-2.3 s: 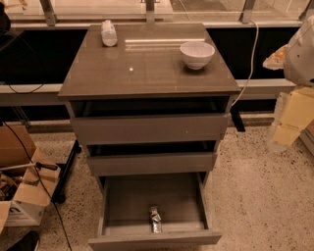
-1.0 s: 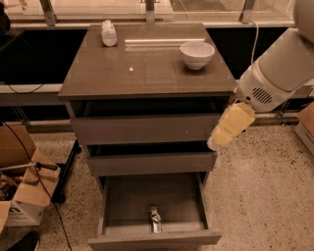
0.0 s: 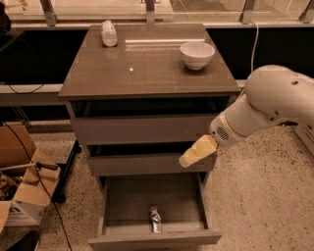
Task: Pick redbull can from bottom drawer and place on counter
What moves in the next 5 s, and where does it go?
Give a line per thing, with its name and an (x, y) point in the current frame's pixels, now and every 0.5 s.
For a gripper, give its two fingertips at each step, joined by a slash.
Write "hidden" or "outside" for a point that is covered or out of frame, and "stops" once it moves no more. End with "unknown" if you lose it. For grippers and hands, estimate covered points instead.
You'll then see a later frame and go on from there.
robot gripper: (183, 163)/(221, 133) (177, 167)/(217, 143) (172, 168)/(212, 147) (160, 176)/(201, 161) (148, 183)/(190, 175) (147, 188)/(189, 183) (147, 193)/(188, 188) (149, 196)/(188, 192) (152, 197)/(189, 198) (151, 197)/(186, 201) (142, 197)/(178, 202)

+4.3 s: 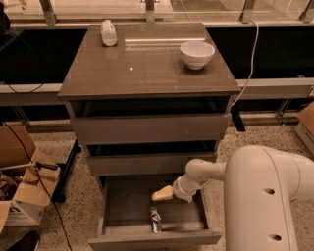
red bull can: (156, 219) (156, 219) (156, 219) (156, 219) (156, 219) (156, 219) (156, 220) (159, 218) (168, 212) (180, 204) (191, 180)
robot gripper: (154, 198)/(189, 201) (145, 197)/(181, 202) (141, 200)/(175, 207) (139, 204)/(171, 214) (143, 210)/(167, 218) (149, 215)/(164, 220) (150, 215)/(163, 220) (155, 211)/(167, 218) (165, 204)/(173, 211) (175, 198)/(180, 202) (185, 175)/(190, 178)

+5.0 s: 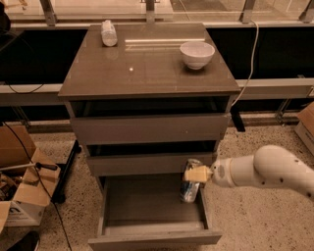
red bull can: (191, 180) (193, 137) (193, 124) (190, 114) (181, 82) (172, 62) (165, 48) (165, 46) (164, 47) (164, 48) (165, 50)
robot gripper: (185, 175)/(190, 178) (186, 132)/(191, 133) (185, 118)/(190, 119) (182, 109)/(187, 109) (174, 79)/(179, 77) (164, 60)/(170, 58) (158, 46)/(163, 44) (157, 45)/(162, 42) (157, 46)/(162, 44) (157, 48)/(162, 45) (151, 50)/(165, 43)

